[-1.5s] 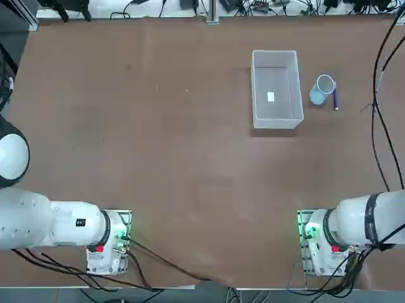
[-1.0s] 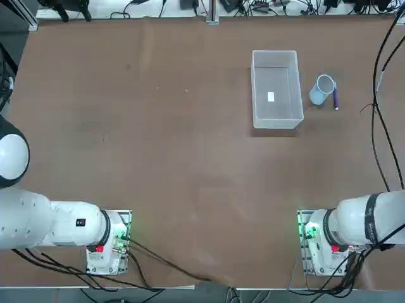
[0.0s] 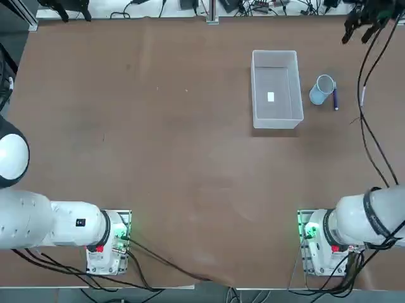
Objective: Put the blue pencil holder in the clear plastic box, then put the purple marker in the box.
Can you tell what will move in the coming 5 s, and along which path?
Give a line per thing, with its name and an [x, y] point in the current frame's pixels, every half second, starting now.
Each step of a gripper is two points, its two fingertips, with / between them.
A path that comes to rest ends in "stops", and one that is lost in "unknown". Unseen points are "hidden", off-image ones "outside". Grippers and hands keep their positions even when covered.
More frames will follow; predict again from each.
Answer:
blue pencil holder: [322, 90] [322, 90] [322, 90] [322, 90] [321, 90] [320, 89] [324, 75] [318, 55] [292, 58] [267, 71] [266, 78]
right gripper: [344, 43]/[364, 42] [337, 58]/[354, 58] [329, 74]/[344, 73] [322, 89]/[335, 88] [324, 89]/[331, 89] [325, 88]/[328, 88] [330, 74]/[333, 74] [324, 54]/[328, 54] [299, 58]/[302, 57] [273, 71]/[277, 71] [271, 78]/[275, 78]

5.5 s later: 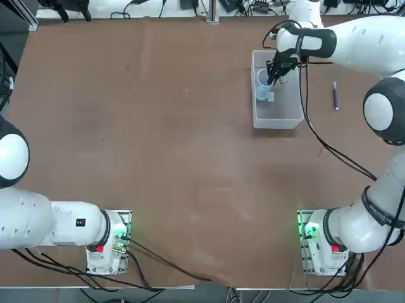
right gripper: [269, 84]/[273, 84] [268, 86]/[274, 86] [266, 83]/[277, 84] [271, 73]/[286, 75] [296, 59]/[313, 60] [322, 63]/[339, 63] [327, 75]/[343, 74] [332, 87]/[347, 86] [334, 93]/[347, 93] [333, 96]/[345, 96] [333, 97]/[341, 97]

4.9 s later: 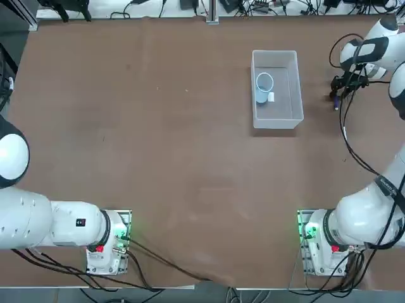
purple marker: [335, 96] [335, 96] [338, 91] [341, 87] [345, 71] [334, 60] [308, 63] [288, 69] [285, 85] [283, 96] [283, 97]
right gripper: [332, 97]/[342, 97] [333, 97]/[339, 97] [336, 92]/[341, 92] [339, 86]/[343, 87] [342, 71]/[347, 71] [331, 59]/[336, 60] [305, 63]/[311, 64] [285, 69]/[290, 70] [283, 85]/[288, 85] [281, 96]/[286, 96] [280, 95]/[287, 95]

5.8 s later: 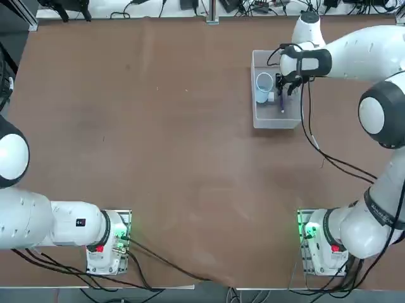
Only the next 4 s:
right gripper: [279, 95]/[289, 95] [279, 87]/[289, 87] [289, 63]/[300, 64] [310, 36]/[326, 36] [325, 19]/[345, 19] [330, 11]/[352, 11] [340, 6]/[363, 6] [348, 15]/[372, 15] [347, 18]/[372, 18]

